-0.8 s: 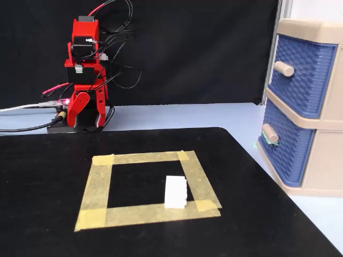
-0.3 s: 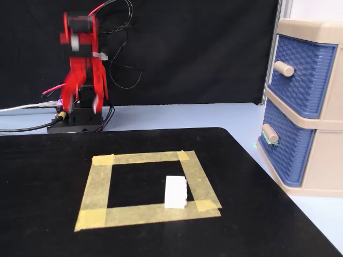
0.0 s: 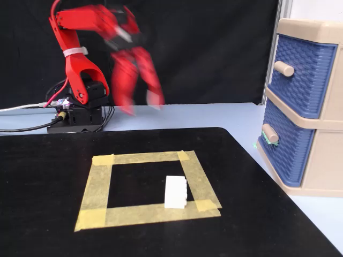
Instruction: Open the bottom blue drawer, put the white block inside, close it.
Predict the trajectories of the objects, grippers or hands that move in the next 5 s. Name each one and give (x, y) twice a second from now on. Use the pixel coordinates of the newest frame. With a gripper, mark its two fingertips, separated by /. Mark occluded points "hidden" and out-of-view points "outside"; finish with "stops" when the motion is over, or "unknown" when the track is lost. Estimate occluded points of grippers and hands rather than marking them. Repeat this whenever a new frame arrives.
blue drawer with green-marked knob: (326, 141) (326, 141) (326, 141) (321, 141) (307, 140) (266, 138) (256, 137) stops
white block: (175, 192) (175, 192) (175, 192) (175, 192) (175, 192) (175, 192) (175, 192) (175, 192) (174, 183) (166, 137) (159, 91)
red robot gripper: (131, 114)/(158, 108) (222, 137)/(229, 110) (261, 152)/(266, 123) (262, 148)/(265, 126) (252, 145)/(254, 129) (200, 139)/(207, 121) (158, 119)/(180, 100) (168, 162)/(203, 155) (163, 181)/(198, 175) (153, 145)/(186, 139) (143, 108)/(174, 104)

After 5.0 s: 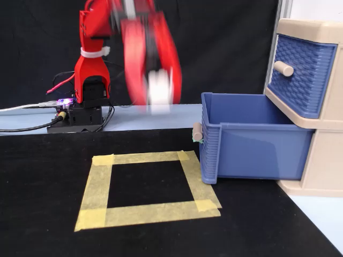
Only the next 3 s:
blue drawer with green-marked knob: (256, 137) (256, 137) (264, 138) (274, 138) (324, 141) stops
white block: (159, 91) (225, 88) hidden hidden hidden hidden hidden
red robot gripper: (143, 108)/(174, 104) (215, 100)/(238, 89) (218, 109)/(242, 100) (204, 124)/(232, 117) (242, 140)/(271, 129) (173, 90)/(203, 85) (69, 110)/(99, 111)

